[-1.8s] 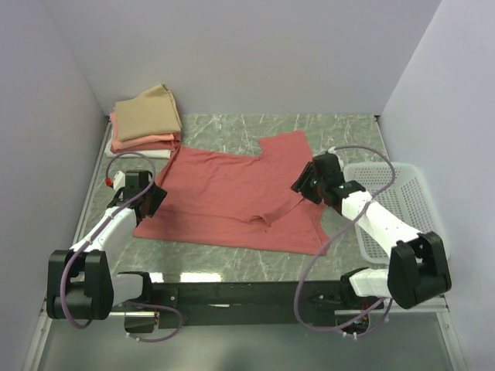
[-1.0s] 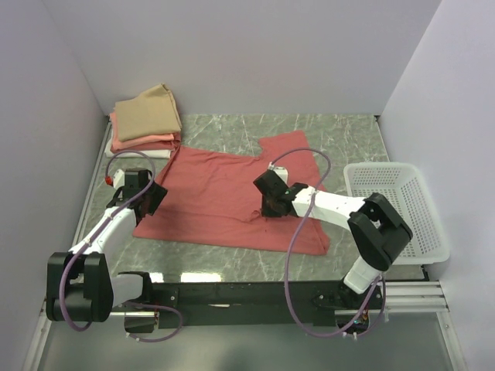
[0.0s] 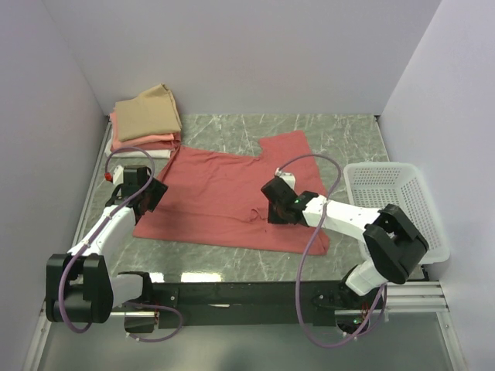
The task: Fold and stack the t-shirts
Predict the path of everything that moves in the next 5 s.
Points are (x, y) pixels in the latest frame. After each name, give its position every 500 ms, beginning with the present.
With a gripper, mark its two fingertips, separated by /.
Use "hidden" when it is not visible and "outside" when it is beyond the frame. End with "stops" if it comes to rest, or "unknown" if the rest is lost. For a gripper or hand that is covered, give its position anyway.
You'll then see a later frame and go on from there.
robot's left gripper: (158, 199)/(166, 187) (159, 199)/(166, 187) (159, 199)/(166, 188) (179, 197)/(190, 187) (214, 203)/(226, 199) (220, 205)/(232, 201) (220, 203)/(233, 199) (221, 203)/(233, 199) (221, 204)/(233, 200) (207, 200)/(221, 195) (186, 204)/(197, 195)
robot's right gripper: (271, 218)/(274, 218) (267, 217)/(269, 218) (260, 209)/(263, 209) (265, 203)/(276, 204) (276, 213)/(286, 214) (276, 213)/(285, 214) (271, 207)/(281, 208) (265, 202)/(274, 203) (261, 191)/(270, 192) (273, 181)/(283, 184) (277, 218)/(287, 222)

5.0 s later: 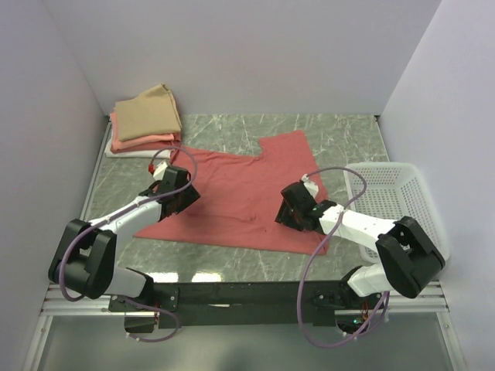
red t-shirt: (240, 198) (242, 201) (246, 214) (246, 219) (245, 220) (245, 220) (245, 220) (242, 217) stops
robot's left gripper: (186, 204)/(197, 195) (183, 221)/(193, 210) (188, 238)/(197, 226) (179, 219)/(192, 202) (160, 165)/(169, 157) (168, 171)/(174, 166) (168, 170)/(169, 168) (160, 168)/(160, 168) stops
robot's right gripper: (277, 218)/(287, 222) (277, 221)/(287, 227) (286, 238)/(295, 245) (293, 235)/(304, 241) (276, 203)/(288, 207) (280, 202)/(291, 206) (284, 204)/(295, 208) (284, 188)/(295, 193) (293, 144)/(303, 150) (300, 149)/(309, 153) (296, 153)/(305, 156)

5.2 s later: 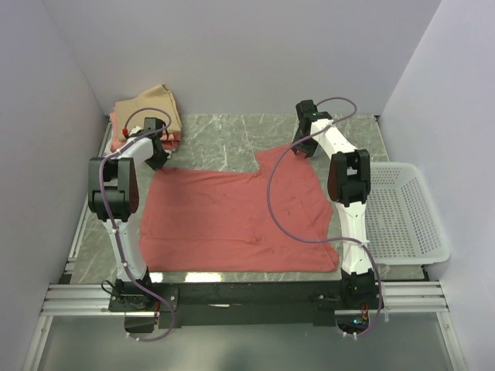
red t-shirt: (241, 216) (241, 216) (240, 215) (239, 209) (238, 205) (238, 209) (237, 214) stops
robot's left gripper: (160, 167)/(160, 167) (161, 167)/(161, 167) (161, 166)/(161, 166) (159, 150)/(159, 150) (157, 155)/(157, 155) (152, 171)/(152, 171) (148, 181)/(148, 181) (145, 190)/(145, 190) (147, 203)/(147, 203) (142, 195)/(147, 187) (167, 195)/(171, 190)
robot's right gripper: (297, 154)/(305, 157) (300, 156)/(302, 157) (302, 156)/(302, 156) (309, 134)/(309, 134) (313, 151)/(313, 151) (321, 166)/(321, 166) (322, 187)/(322, 187) (322, 194)/(322, 194) (322, 201)/(322, 201) (315, 196)/(323, 201) (289, 187)/(297, 190)

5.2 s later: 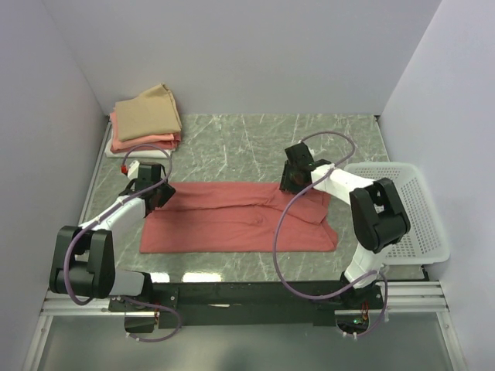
robot's left gripper: (168, 196)/(172, 191) (168, 197)/(173, 192) (169, 197)/(173, 192) (169, 198)/(174, 193) (169, 198)/(174, 193) (183, 196)/(190, 191) (254, 211)/(266, 212) (266, 221)/(277, 224) (272, 226)/(277, 228) (271, 226)/(271, 226) (271, 220)/(271, 220)
robot's right gripper: (283, 189)/(292, 191) (279, 189)/(288, 191) (283, 190)/(283, 190) (281, 198)/(281, 198) (277, 219)/(277, 219) (291, 193)/(303, 197) (312, 197)/(323, 202) (312, 199)/(322, 204) (313, 200)/(321, 204) (314, 206)/(321, 210) (318, 207)/(318, 207)

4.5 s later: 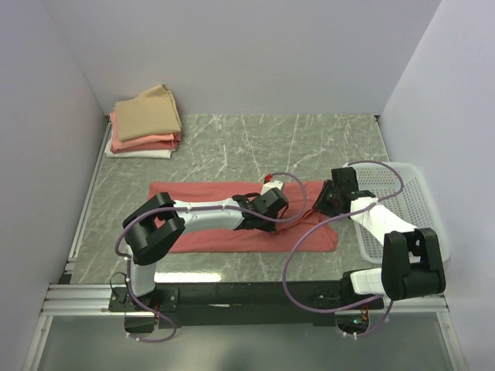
robot's left gripper: (271, 225)/(271, 225) (271, 220)/(272, 220) (268, 228)/(279, 230) (270, 231)/(277, 232) (273, 228)/(273, 228) (264, 219)/(264, 219) (260, 227)/(260, 228) (208, 190)/(213, 188) (151, 198)/(157, 191) (150, 211)/(155, 203) (154, 203)/(154, 203)
robot's right gripper: (314, 207)/(320, 210) (319, 207)/(319, 207) (319, 209)/(319, 209) (319, 211)/(319, 211) (319, 210)/(319, 210) (313, 225)/(313, 225) (311, 239)/(311, 239) (307, 220)/(315, 225) (289, 198)/(297, 201) (276, 195)/(284, 196) (266, 197)/(274, 197)

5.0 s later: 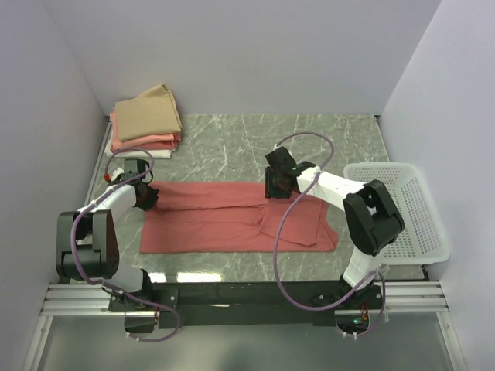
robot's left gripper: (154, 203)/(154, 203) (153, 197)/(153, 197) (153, 197)/(153, 197) (153, 197)/(153, 197) (151, 195)/(151, 195) (148, 195)/(148, 195) (146, 210)/(150, 203) (157, 190)/(167, 180) (181, 207)/(186, 204) (184, 213)/(188, 211) (205, 234)/(211, 231)
robot's right gripper: (267, 197)/(275, 197) (258, 205)/(265, 204) (257, 206)/(263, 205) (260, 207)/(260, 207) (263, 207)/(263, 207) (264, 214)/(264, 214) (260, 218)/(266, 217) (281, 211)/(288, 211) (286, 216)/(292, 218) (280, 197)/(286, 199) (275, 169)/(280, 170)

